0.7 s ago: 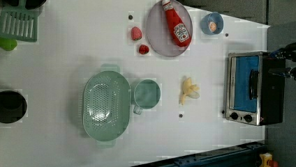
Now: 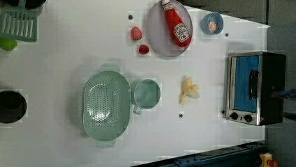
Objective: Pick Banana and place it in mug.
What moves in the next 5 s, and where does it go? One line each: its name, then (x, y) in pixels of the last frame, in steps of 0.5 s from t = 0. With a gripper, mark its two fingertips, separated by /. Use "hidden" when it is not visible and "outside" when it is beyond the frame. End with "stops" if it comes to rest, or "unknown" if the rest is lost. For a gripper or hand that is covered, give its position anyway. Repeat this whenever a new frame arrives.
peeled toy banana: (189, 90) (189, 90) (189, 90) (188, 90) (190, 89) (206, 88) (250, 81) (257, 88) (206, 98) (171, 95) (159, 92)
robot gripper: (271, 94)/(282, 114) (240, 93)/(246, 106) (209, 91)/(210, 98) (185, 91)/(183, 92) (184, 92)/(183, 94) (199, 91)/(198, 93) (242, 84)/(240, 86) (246, 92)/(245, 94) (197, 102)/(195, 104) (163, 97)/(161, 99) (152, 93)/(150, 96)

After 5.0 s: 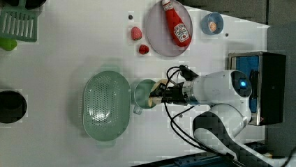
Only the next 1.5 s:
peeled toy banana: (158, 92) (153, 92) (149, 92) (144, 92)
robot gripper: (152, 93)/(150, 95) (177, 87)/(181, 96) (203, 81)/(212, 96) (225, 76)/(240, 96)

